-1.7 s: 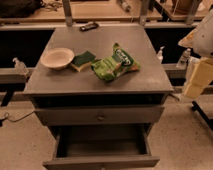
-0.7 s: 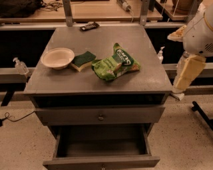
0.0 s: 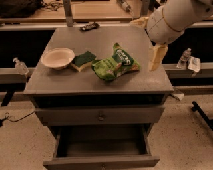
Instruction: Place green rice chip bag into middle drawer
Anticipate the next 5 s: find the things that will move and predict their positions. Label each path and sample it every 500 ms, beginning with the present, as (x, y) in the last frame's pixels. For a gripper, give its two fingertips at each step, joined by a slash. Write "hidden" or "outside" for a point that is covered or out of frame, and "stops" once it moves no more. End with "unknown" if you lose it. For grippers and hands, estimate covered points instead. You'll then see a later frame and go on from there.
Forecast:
green rice chip bag: (115, 64) (115, 64) (115, 64) (115, 64) (115, 64) (115, 64) (114, 64) (114, 59) (116, 59) (119, 64) (119, 65)
robot gripper: (130, 23)/(151, 70) (102, 34)/(131, 73) (94, 40)/(125, 76) (96, 46)/(126, 80) (99, 53)/(123, 79) (102, 59)/(117, 75) (104, 60)/(115, 72) (103, 55)/(115, 68) (105, 54)/(118, 68) (106, 60)/(120, 74) (107, 61)/(120, 76)

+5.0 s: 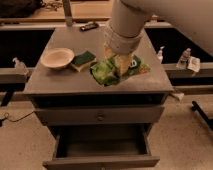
green rice chip bag: (119, 65) (116, 75) (113, 91) (110, 106) (109, 114) (103, 118) (94, 125) (89, 129) (90, 132) (90, 137) (93, 141)
robot gripper: (107, 61)/(120, 76) (105, 69)/(117, 86) (104, 83)/(114, 102) (103, 96)/(112, 118) (103, 103)/(111, 126) (102, 107)/(107, 130) (94, 116)/(96, 135) (89, 122)/(89, 139) (89, 128)/(91, 144) (89, 134)/(92, 150) (91, 137)/(92, 152)

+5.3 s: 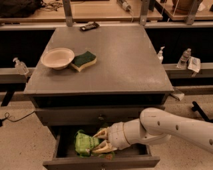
green rice chip bag: (95, 143) (98, 144) (101, 144) (103, 144) (99, 144) (95, 144) (93, 143) (92, 143) (92, 143) (91, 144) (91, 144)
robot gripper: (93, 137)/(93, 151) (96, 137)/(95, 152) (99, 138)/(98, 152) (101, 138)/(100, 152) (97, 138)/(95, 151) (92, 138)/(91, 151) (90, 137)/(89, 150) (90, 137)/(89, 150) (89, 136)/(89, 153) (88, 135)/(90, 158) (88, 134)/(91, 163)

